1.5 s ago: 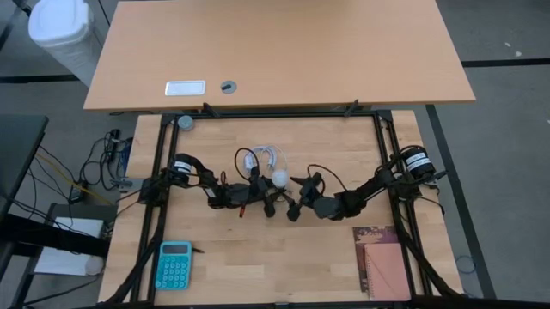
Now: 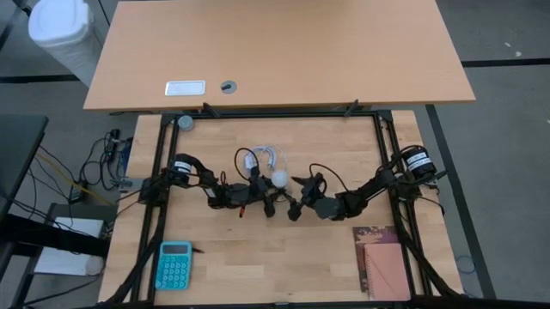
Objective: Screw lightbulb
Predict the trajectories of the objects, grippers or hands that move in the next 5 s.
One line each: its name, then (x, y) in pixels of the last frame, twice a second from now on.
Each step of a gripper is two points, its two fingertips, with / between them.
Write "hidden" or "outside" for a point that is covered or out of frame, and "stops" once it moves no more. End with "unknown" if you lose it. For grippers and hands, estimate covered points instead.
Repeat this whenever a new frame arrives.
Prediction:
robot's right gripper: (282, 190)/(292, 178) (277, 186)/(287, 173) (283, 185)/(294, 172) (282, 189)/(293, 176) (277, 187)/(286, 174) (279, 184)/(289, 171) (287, 180)/(299, 169) (282, 190)/(293, 178) (275, 187)/(284, 174) (276, 185)/(285, 171) (283, 186)/(294, 173)

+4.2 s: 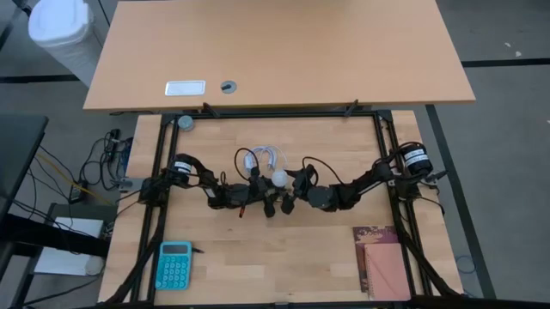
robot's right gripper: (274, 185)/(283, 172) (277, 185)/(288, 171) (289, 183)/(302, 172) (279, 189)/(289, 176) (275, 185)/(284, 172) (282, 184)/(293, 171) (284, 190)/(294, 178) (277, 185)/(286, 172) (281, 184)/(291, 172) (288, 181)/(300, 170) (278, 186)/(287, 172)

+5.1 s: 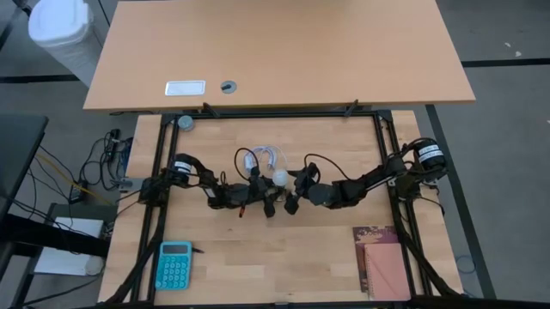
white light bulb: (280, 179) (281, 178) (279, 172) (278, 171) (278, 173) (278, 173) (279, 173) (284, 171) (297, 170) (320, 174) (333, 176)
robot's right gripper: (277, 186)/(286, 172) (280, 185)/(289, 171) (288, 184)/(298, 171) (292, 186)/(302, 174) (288, 185)/(296, 171) (282, 187)/(290, 174) (284, 184)/(288, 177) (285, 183)/(288, 178) (307, 174)/(311, 169) (329, 181)/(334, 178) (335, 186)/(340, 183)

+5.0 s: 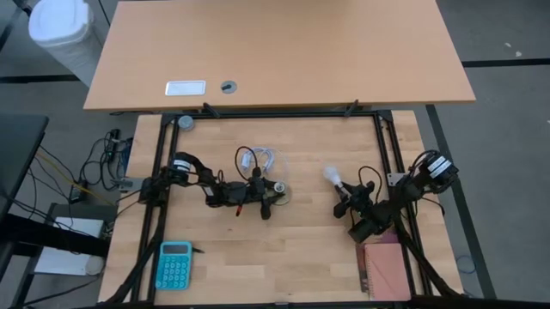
robot's left gripper: (282, 186)/(284, 195) (282, 186)/(284, 195) (282, 186)/(284, 195) (280, 187)/(282, 198) (280, 186)/(283, 202) (263, 181)/(265, 199) (241, 178)/(242, 197) (238, 198)/(232, 218) (238, 197)/(232, 215) (235, 196)/(230, 214) (228, 193)/(222, 211)
robot's right gripper: (335, 186)/(340, 183) (338, 188)/(343, 185) (338, 189)/(344, 185) (339, 194)/(350, 187) (341, 196)/(352, 186) (345, 199)/(354, 188) (353, 209)/(356, 195) (349, 209)/(353, 196) (350, 224)/(354, 213) (353, 229)/(356, 218) (356, 233)/(358, 224)

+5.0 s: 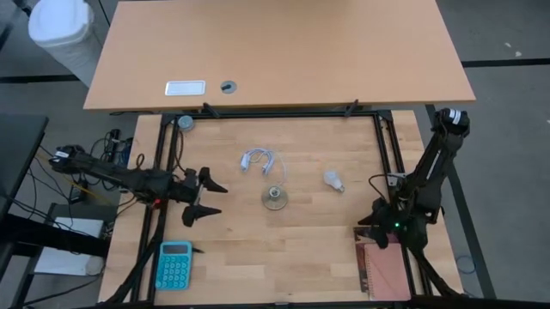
robot's left gripper: (228, 193)/(222, 211) (219, 187)/(211, 205) (220, 196)/(214, 213) stops
robot's right gripper: (356, 233)/(358, 224) (361, 233)/(361, 226) (363, 229)/(362, 224) (364, 232)/(362, 229) (368, 228)/(365, 228) (367, 216)/(366, 224) (375, 204)/(364, 202) (387, 233)/(378, 217) (387, 244)/(378, 230) (385, 245)/(374, 232) (387, 245)/(372, 232)

